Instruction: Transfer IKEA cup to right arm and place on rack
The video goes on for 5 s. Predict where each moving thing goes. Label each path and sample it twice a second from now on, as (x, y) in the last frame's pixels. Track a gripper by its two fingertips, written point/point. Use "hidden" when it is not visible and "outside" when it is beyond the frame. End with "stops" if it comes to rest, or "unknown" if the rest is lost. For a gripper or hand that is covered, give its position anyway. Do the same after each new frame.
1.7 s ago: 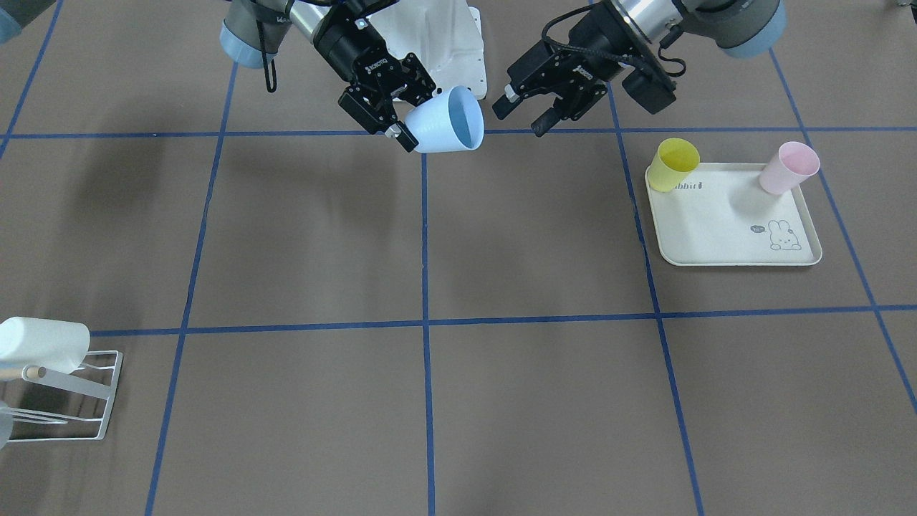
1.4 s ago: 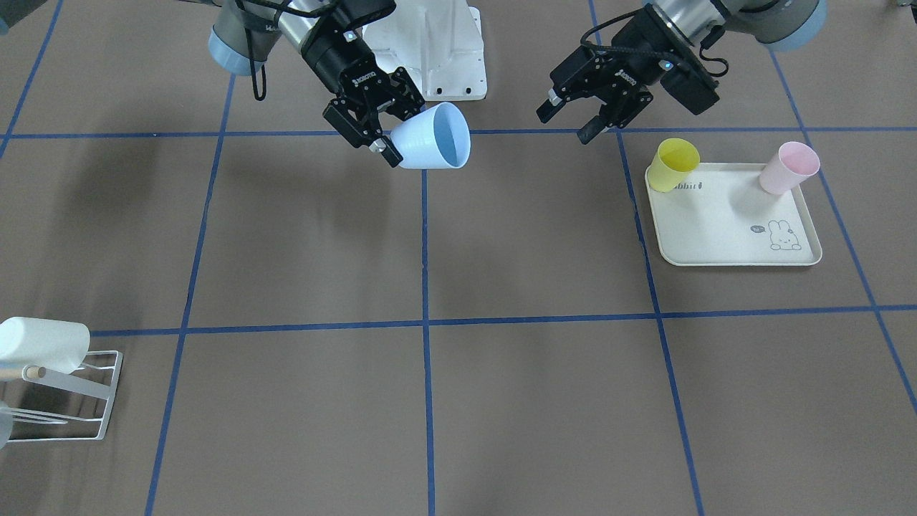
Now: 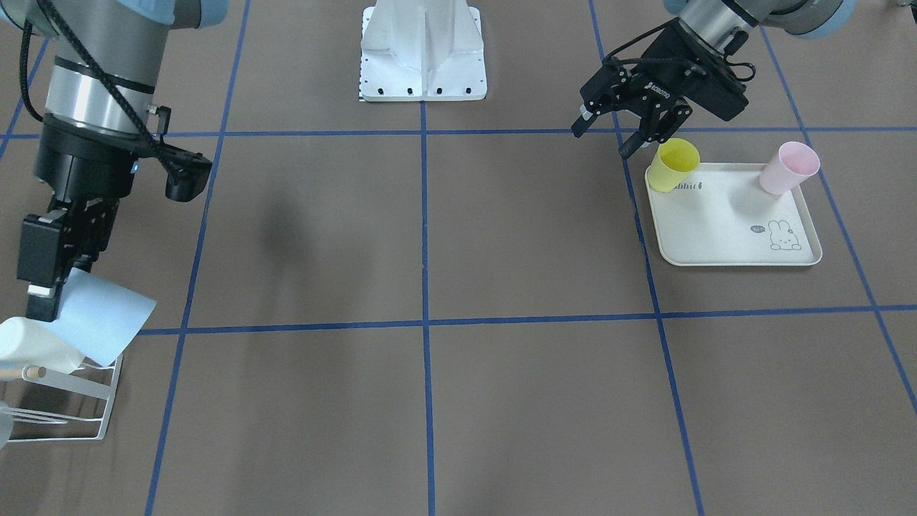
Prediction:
light blue cup: (102, 317) (67, 354) (33, 392) (3, 424) (2, 419) (1, 415) (3, 413) (14, 417) (26, 421) stops
robot's left gripper: (620, 155)/(577, 134) (621, 153)/(577, 132) (621, 152)/(577, 130) (620, 149)/(576, 127) (619, 149)/(576, 126) (619, 149)/(575, 126) (618, 149)/(575, 126) (618, 149)/(575, 126) (640, 146)/(597, 124) (761, 153)/(709, 133) (865, 159)/(808, 143)
robot's right gripper: (72, 294)/(46, 316) outside outside outside outside outside outside outside outside (100, 320)/(52, 354) (243, 246)/(177, 265)

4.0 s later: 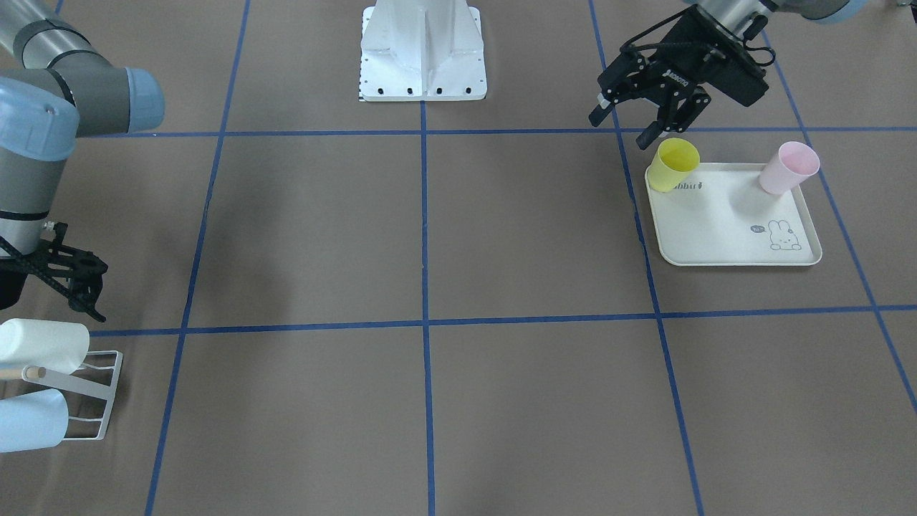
robot's left gripper: (642, 146)/(598, 124) (764, 153)/(711, 133) (866, 160)/(809, 144) (886, 163)/(834, 148) (885, 163)/(835, 149) (864, 168)/(816, 153) (836, 174)/(804, 163) (820, 173)/(811, 169) (820, 173)/(811, 169) (813, 170)/(812, 170) (813, 159)/(813, 159)
robot's right gripper: outside (104, 319)/(55, 352) (245, 244)/(179, 264) (319, 196)/(256, 220) (323, 193)/(262, 217) (323, 193)/(262, 218) (322, 194)/(261, 219) (322, 194)/(262, 219) (323, 193)/(263, 218) (325, 193)/(265, 217) (329, 190)/(270, 215)

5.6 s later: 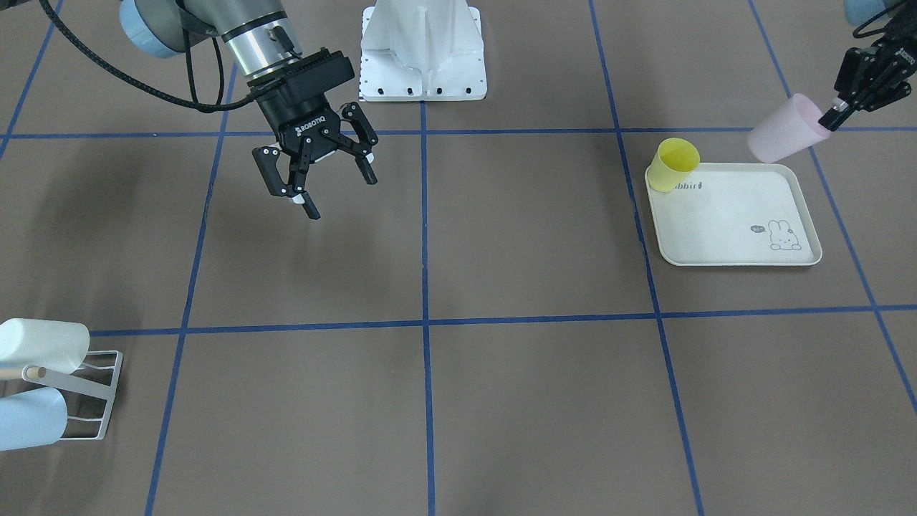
pink cup: (788, 129) (714, 91) (607, 78) (504, 73) (458, 93) (452, 100) (448, 105) (447, 107) (446, 109) (443, 113) (436, 118)
robot's left gripper: (824, 127)/(824, 127) (755, 92)/(755, 91) (637, 63)/(637, 62) (536, 77)/(536, 77) (498, 92)/(498, 92) (490, 98)/(489, 98) (489, 105)/(488, 105) (484, 109)/(483, 109) (483, 109)/(482, 109) (481, 107)/(480, 107) (490, 105)/(476, 99)
robot's right gripper: (369, 185)/(318, 217) (397, 169)/(353, 203) (424, 150)/(383, 185) (435, 138)/(396, 171) (441, 129)/(404, 161) (444, 123)/(409, 154) (447, 118)/(412, 149) (449, 115)/(415, 146) (450, 112)/(416, 144) (448, 117)/(420, 142) (446, 121)/(419, 144)

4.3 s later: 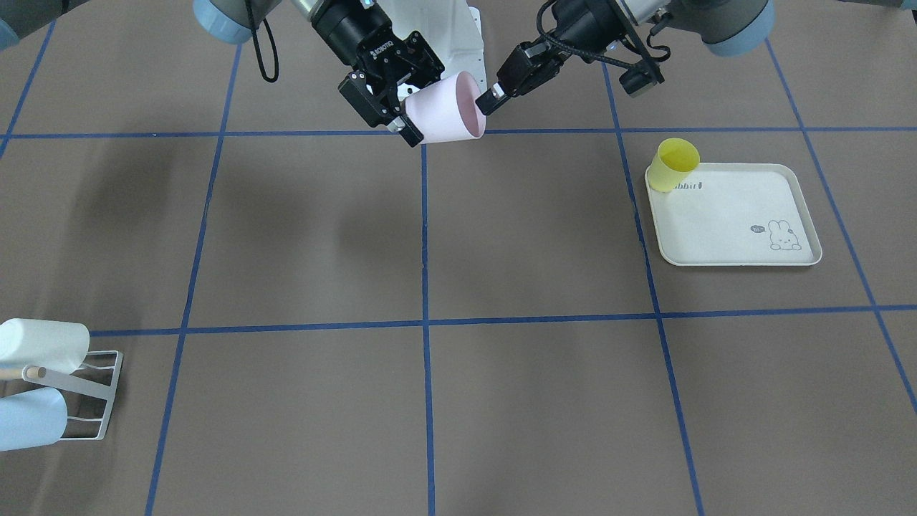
pink cup: (446, 110) (439, 116) (432, 121) (414, 129) (332, 151) (284, 163) hidden hidden hidden hidden hidden
robot's left gripper: (482, 108)/(482, 108) (481, 105)/(477, 103) (513, 101)/(487, 86) (600, 115)/(568, 94) (635, 127)/(601, 105) stops
robot's right gripper: (449, 112)/(418, 141) (447, 120)/(420, 143) (444, 124)/(417, 146) (425, 143)/(395, 164) (353, 159)/(313, 175) (219, 186)/(173, 196) (46, 212)/(7, 226) outside outside outside outside

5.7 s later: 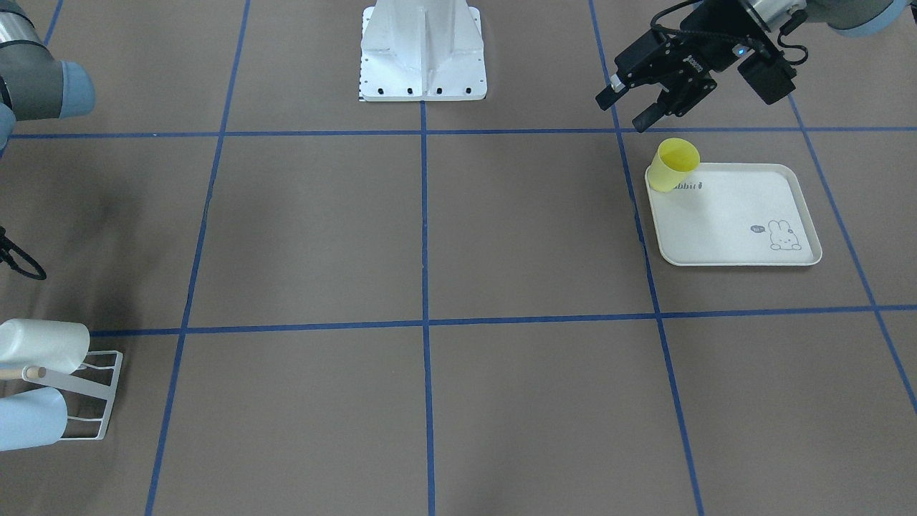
robot's left gripper: (635, 127)/(601, 105) (635, 127)/(601, 105) (635, 127)/(601, 105) (635, 127)/(601, 105) (634, 127)/(601, 105) (635, 127)/(601, 105) (635, 127)/(601, 105) (634, 126)/(601, 104) (638, 121)/(604, 97) (709, 131)/(669, 104) (778, 142)/(727, 117)
robot's right gripper: outside outside outside outside outside outside outside outside outside outside (86, 249)/(18, 277)

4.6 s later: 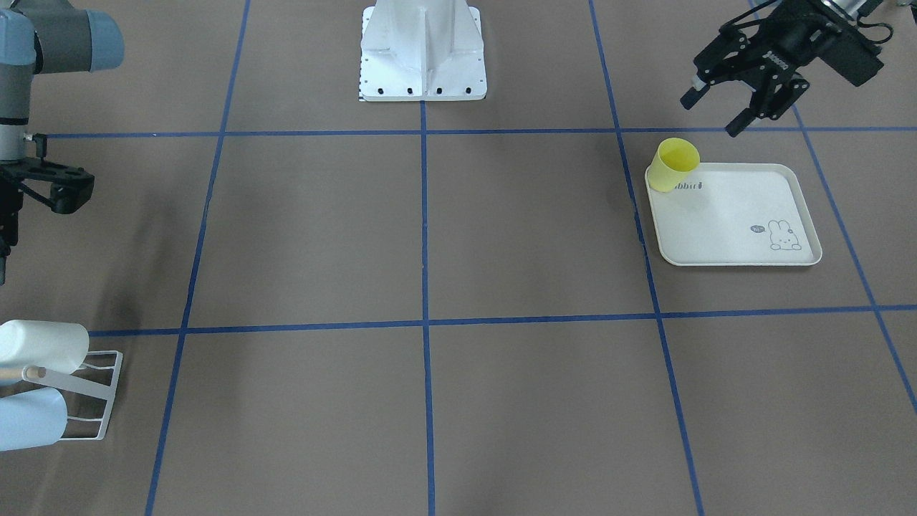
yellow cup: (672, 163) (672, 163) (672, 163) (672, 163) (672, 163) (668, 162) (666, 159) (664, 155) (630, 151) (570, 148) (510, 144)
robot's left gripper: (728, 133)/(686, 107) (776, 142)/(725, 117) (754, 159)/(705, 140) (734, 161)/(687, 148) (719, 162)/(676, 153) (696, 164)/(685, 162) (690, 161)/(688, 160) (713, 158)/(712, 157) (643, 149)/(642, 149) (566, 136)/(565, 136) (523, 131)/(522, 131)
robot's right gripper: outside (101, 244)/(31, 272) (166, 223)/(96, 251) (176, 221)/(108, 250) (179, 220)/(111, 250) (179, 220)/(112, 249) (181, 220)/(113, 249) (191, 219)/(125, 249) (229, 210)/(169, 249) (294, 202)/(237, 238) (386, 167)/(337, 200)

